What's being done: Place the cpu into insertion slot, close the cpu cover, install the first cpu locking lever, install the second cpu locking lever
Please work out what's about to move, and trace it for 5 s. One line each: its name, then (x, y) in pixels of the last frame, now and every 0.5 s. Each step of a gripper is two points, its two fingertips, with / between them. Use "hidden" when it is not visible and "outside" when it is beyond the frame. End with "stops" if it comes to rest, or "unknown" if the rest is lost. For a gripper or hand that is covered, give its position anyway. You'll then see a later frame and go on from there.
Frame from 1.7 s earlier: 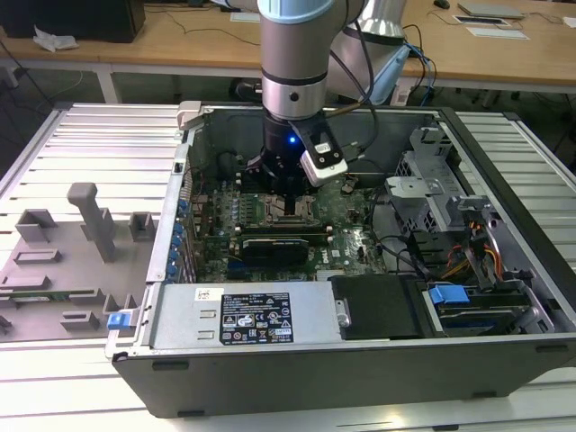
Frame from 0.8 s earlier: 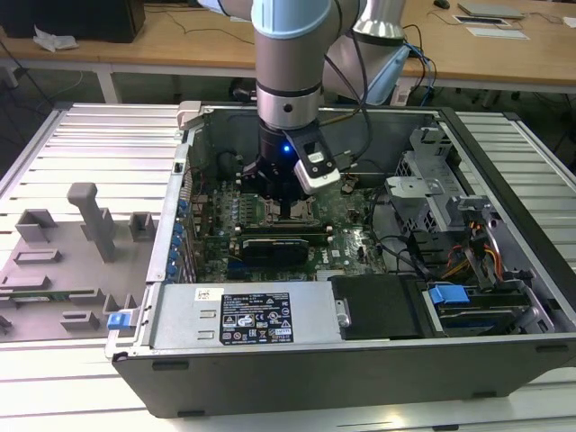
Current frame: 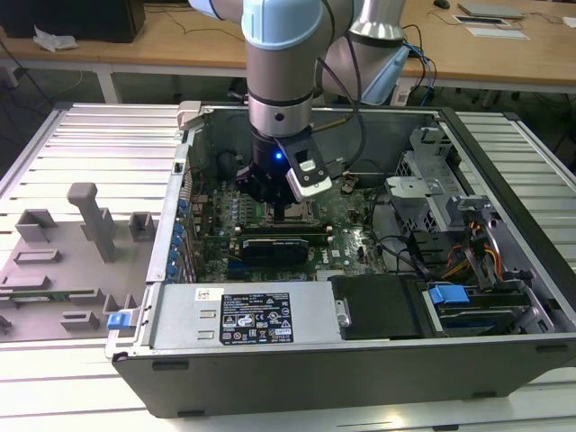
gripper: (280, 216)/(280, 216) (277, 219)/(277, 219) (275, 220)/(275, 220) (272, 220)/(272, 220) (270, 219)/(270, 219) (269, 218)/(269, 218) (268, 220)/(268, 220) stops

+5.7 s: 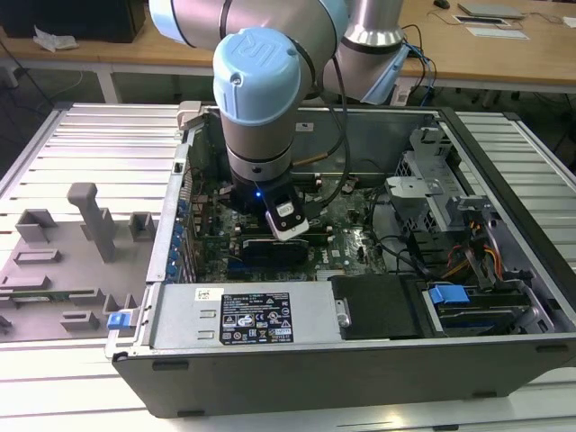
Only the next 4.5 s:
gripper: (264, 221)/(264, 221) (264, 219)/(264, 219) (264, 220)/(264, 220) (264, 221)/(264, 221) (265, 219)/(264, 219) (274, 215)/(273, 215) (281, 217)/(280, 217) (287, 218)/(286, 218) (289, 213)/(289, 213) (289, 208)/(288, 208)

